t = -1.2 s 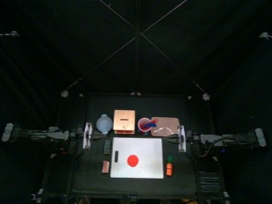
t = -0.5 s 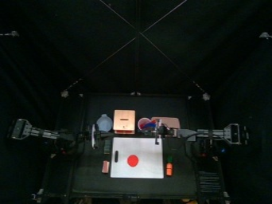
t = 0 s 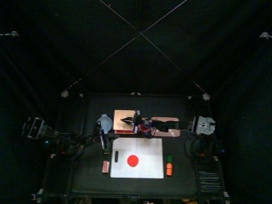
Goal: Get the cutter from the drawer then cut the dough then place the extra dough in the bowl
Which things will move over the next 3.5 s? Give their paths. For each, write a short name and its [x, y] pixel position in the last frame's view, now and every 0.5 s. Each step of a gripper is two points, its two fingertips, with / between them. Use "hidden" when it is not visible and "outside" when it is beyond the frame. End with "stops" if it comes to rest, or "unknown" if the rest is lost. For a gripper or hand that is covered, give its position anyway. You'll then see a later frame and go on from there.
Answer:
wooden drawer with red front: [125, 125] [125, 125] [125, 125] [125, 125] [125, 125] [125, 125] [124, 128] [124, 131]
left gripper: [120, 135]/[120, 137] [123, 136]/[123, 138] [125, 137]/[126, 138] [123, 134]/[125, 135] [123, 132]/[127, 134] [124, 132]/[126, 133] [125, 135]/[126, 136] [125, 139]/[126, 140]

